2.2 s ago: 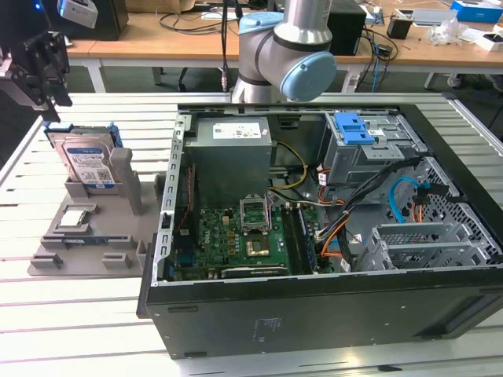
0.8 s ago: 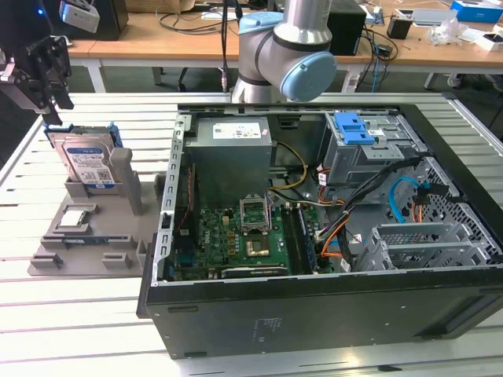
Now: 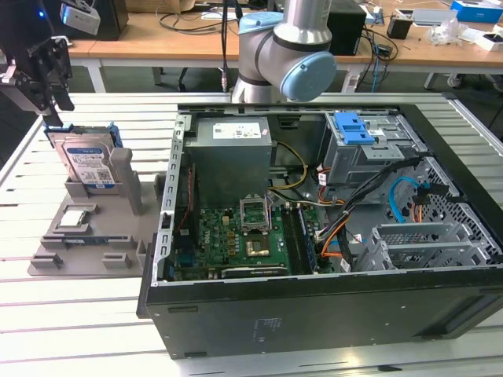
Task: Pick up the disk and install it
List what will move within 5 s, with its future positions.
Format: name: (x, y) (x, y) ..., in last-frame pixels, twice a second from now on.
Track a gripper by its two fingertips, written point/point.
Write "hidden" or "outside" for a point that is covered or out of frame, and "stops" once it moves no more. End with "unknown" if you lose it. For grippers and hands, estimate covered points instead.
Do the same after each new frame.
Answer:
gripper: (67, 110)/(56, 124) (67, 111)/(56, 125) (67, 112)/(56, 126) (68, 112)/(57, 127) (69, 114)/(58, 128) (69, 116)/(59, 130) (70, 117)/(59, 131) (71, 118)/(60, 133) (72, 120)/(61, 134) (72, 121)/(62, 136) (73, 124)/(63, 138)

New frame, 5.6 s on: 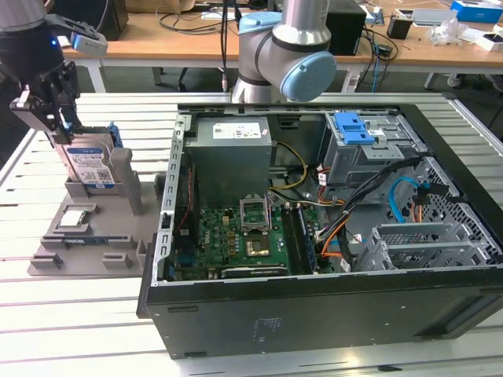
gripper: (75, 128)/(65, 143) (76, 131)/(66, 145) (77, 132)/(67, 146) (77, 133)/(67, 147) (79, 137)/(69, 151) (80, 139)/(70, 153) stops

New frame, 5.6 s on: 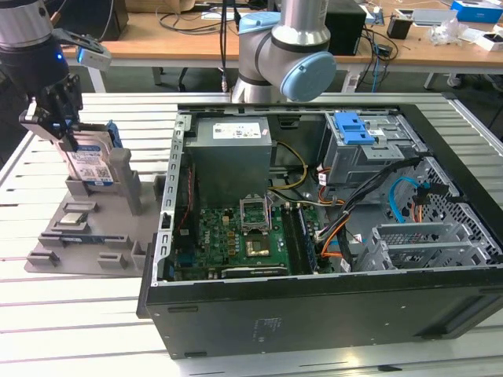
hard disk in blue caddy: (89, 156) (87, 151) (85, 146) (84, 141) (82, 137) (81, 133) (79, 129) (78, 125) (76, 121) (75, 118) (73, 114)
gripper: (78, 140)/(71, 150) (75, 134)/(68, 144) (71, 126)/(64, 136) (69, 121)/(62, 131) (67, 117)/(60, 127) (66, 113)/(58, 123) (63, 108)/(55, 118) (62, 104)/(53, 114) (60, 100)/(52, 110) (58, 96)/(49, 106) (56, 91)/(47, 101)

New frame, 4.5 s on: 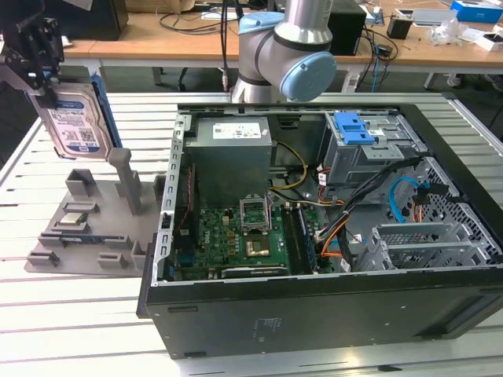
hard disk in blue caddy: (75, 118) (73, 114) (72, 110) (69, 105) (66, 97) (63, 89) (60, 82) (58, 77) (55, 69) (52, 60) (49, 50)
gripper: (58, 96)/(49, 106) (56, 91)/(47, 101) (54, 88)/(45, 97) (52, 83)/(43, 93) (48, 73)/(38, 82) (44, 66)/(35, 75) (40, 57)/(30, 66) (38, 51)/(27, 60) (34, 43)/(24, 52) (30, 33)/(19, 42) (25, 23)/(14, 31)

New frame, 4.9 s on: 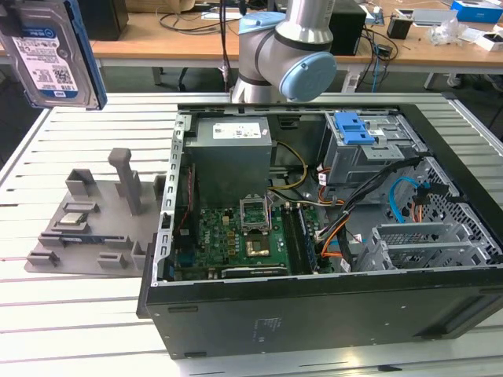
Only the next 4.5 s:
hard disk in blue caddy: (49, 53) (46, 42) (44, 38) (44, 36) (52, 36) (59, 36) (67, 36) (75, 36) (83, 36) (90, 36)
gripper: (26, 25)/(15, 33) (21, 12)/(8, 20) (19, 8)/(6, 15) (19, 7)/(6, 15) (22, 7)/(10, 15) (32, 7)/(21, 15) (45, 8)/(34, 15) (53, 8)/(43, 15) (63, 8)/(53, 15) (70, 8)/(61, 15)

